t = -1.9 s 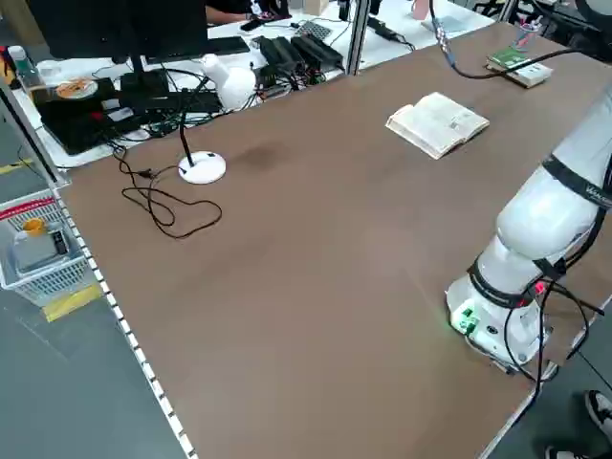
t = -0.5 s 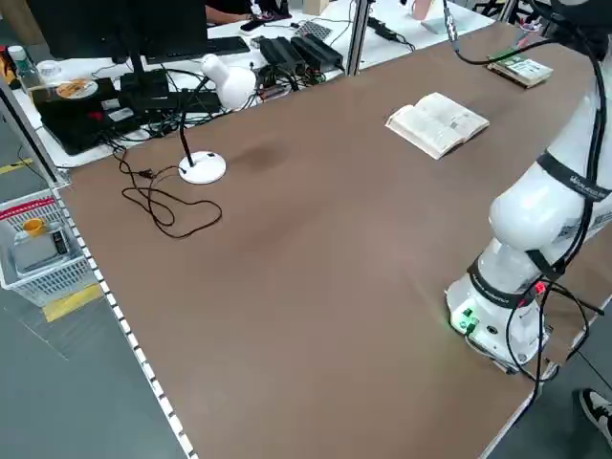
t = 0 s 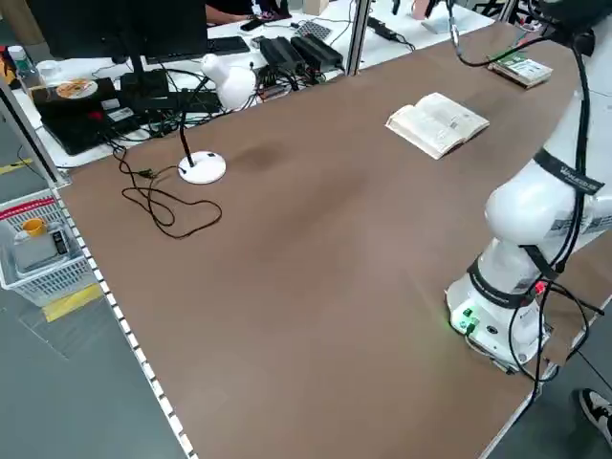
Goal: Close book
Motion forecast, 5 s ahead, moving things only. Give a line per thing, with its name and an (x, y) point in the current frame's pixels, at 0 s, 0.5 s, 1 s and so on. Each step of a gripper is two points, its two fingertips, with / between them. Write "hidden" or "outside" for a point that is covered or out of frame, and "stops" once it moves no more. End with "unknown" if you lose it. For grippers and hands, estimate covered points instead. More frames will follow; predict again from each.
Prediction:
black robot gripper: (395, 14)/(427, 18) (400, 26)/(435, 29) (404, 39)/(444, 39) (409, 51)/(452, 50) (407, 58)/(449, 59) (407, 66)/(448, 68) (408, 71)/(448, 74) (406, 73)/(446, 77) (405, 75)/(445, 79) (404, 77)/(444, 80) (403, 80)/(442, 84)

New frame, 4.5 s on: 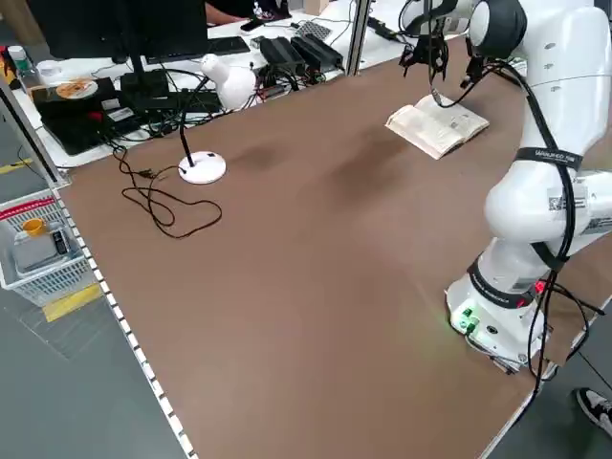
black robot gripper: (404, 77)/(444, 80) (403, 80)/(442, 84) (402, 83)/(441, 88) (401, 86)/(439, 92) (399, 86)/(436, 93) (396, 86)/(433, 95) (391, 83)/(427, 98) (387, 83)/(422, 99) (386, 84)/(420, 99) (387, 85)/(418, 97) (390, 88)/(419, 97)

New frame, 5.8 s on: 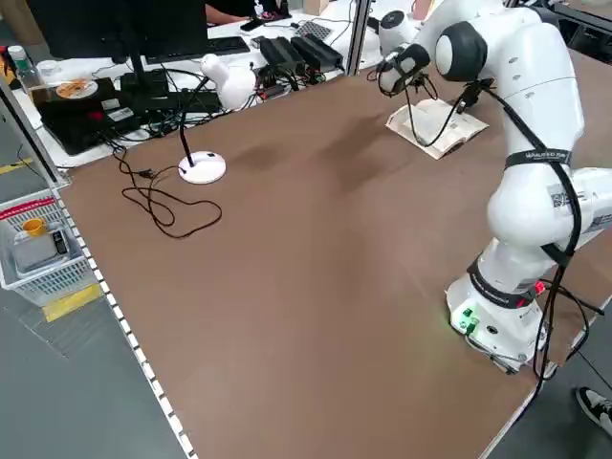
black robot gripper: (397, 97)/(423, 99) (398, 100)/(423, 100) (400, 104)/(423, 102) (401, 106)/(423, 104) stops

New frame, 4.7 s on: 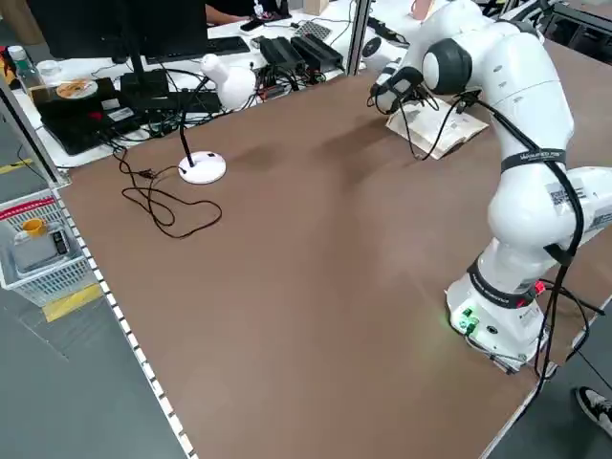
white paperback book: (437, 125) (439, 122) (440, 119) (443, 117) (447, 115) (450, 113) stops
black robot gripper: (402, 110)/(424, 107) (404, 111)/(426, 107) (406, 111)/(428, 106) (407, 110)/(429, 104) (410, 109)/(431, 99) (414, 106)/(434, 94) (417, 102)/(438, 90) (420, 99)/(440, 87) (421, 95)/(441, 83) (420, 85)/(440, 73) (418, 75)/(439, 63)

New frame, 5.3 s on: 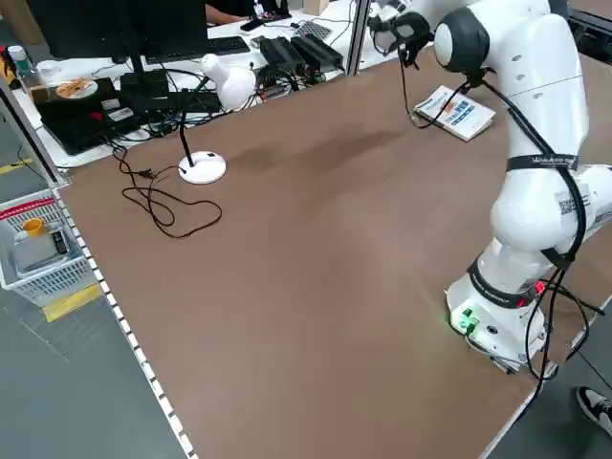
black robot gripper: (418, 69)/(439, 56) (407, 53)/(431, 42) (395, 38)/(423, 27) (384, 25)/(413, 15) (370, 21)/(400, 13) (356, 16)/(387, 11) (343, 16)/(376, 11) (345, 22)/(378, 18) (356, 34)/(387, 31) (363, 43)/(394, 40) (364, 45)/(394, 41)

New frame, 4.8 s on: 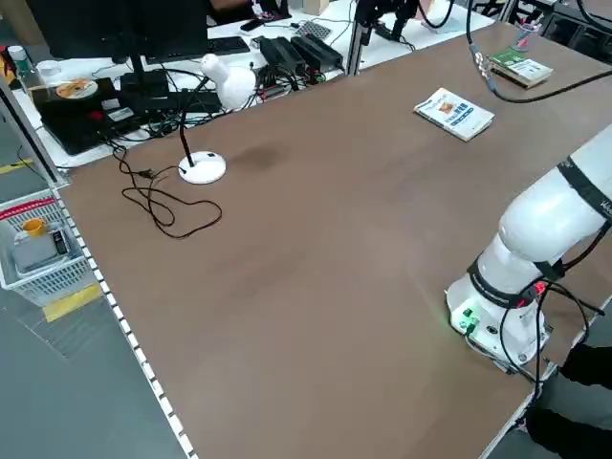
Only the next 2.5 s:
black robot gripper: (364, 45)/(395, 41) (362, 45)/(393, 41) (361, 46)/(392, 41) (360, 44)/(392, 39) (363, 39)/(394, 33) (364, 35)/(396, 28)

